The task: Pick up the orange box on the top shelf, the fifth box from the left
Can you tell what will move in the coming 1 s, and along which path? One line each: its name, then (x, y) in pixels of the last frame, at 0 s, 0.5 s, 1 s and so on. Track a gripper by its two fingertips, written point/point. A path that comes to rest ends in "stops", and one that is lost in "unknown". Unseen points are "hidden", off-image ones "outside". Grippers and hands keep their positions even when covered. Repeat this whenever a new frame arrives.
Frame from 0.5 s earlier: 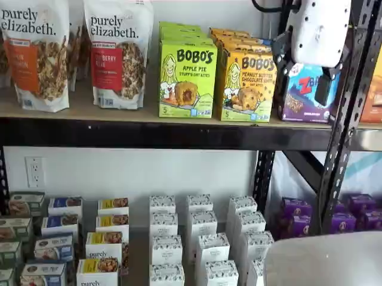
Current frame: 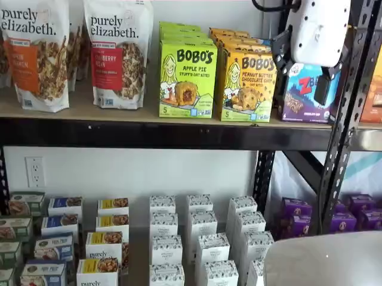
robot gripper: (278, 101)/(320, 104) (276, 92)/(317, 94) (273, 84)/(310, 86)

